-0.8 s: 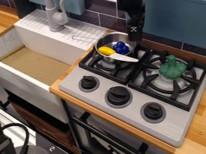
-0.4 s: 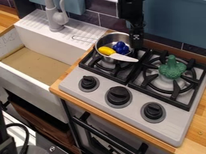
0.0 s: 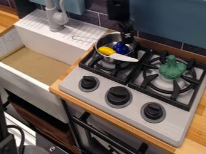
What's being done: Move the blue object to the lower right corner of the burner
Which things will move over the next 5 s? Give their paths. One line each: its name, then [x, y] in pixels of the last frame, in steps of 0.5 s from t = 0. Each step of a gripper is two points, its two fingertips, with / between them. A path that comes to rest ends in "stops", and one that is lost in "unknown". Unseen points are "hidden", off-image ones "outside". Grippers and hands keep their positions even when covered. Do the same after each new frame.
blue toy berry cluster: [121, 49] [119, 48] [118, 48] [118, 47] [119, 45] [122, 39] [124, 28] [117, 26] [110, 34] [115, 56] [151, 82]
black robot gripper: [129, 43]/[126, 36] [123, 45]/[118, 38] [122, 48]/[117, 41] [122, 52]/[118, 44] [123, 52]/[119, 44] [125, 45]/[120, 37] [126, 33]/[122, 26] [114, 31]/[116, 24] [105, 39]/[112, 30] [109, 64]/[118, 49] [147, 91]/[154, 75]

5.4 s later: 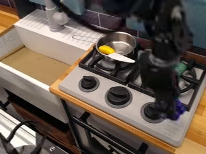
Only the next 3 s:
blue toy berry cluster: [173, 109] [177, 121] [178, 120] [177, 117] [180, 117] stops
black robot gripper: [170, 118]/[174, 102] [174, 131]/[180, 115] [175, 130]/[181, 113] [168, 121]/[177, 105] [161, 109]/[174, 94] [163, 98]/[174, 83] [158, 63]/[167, 53]

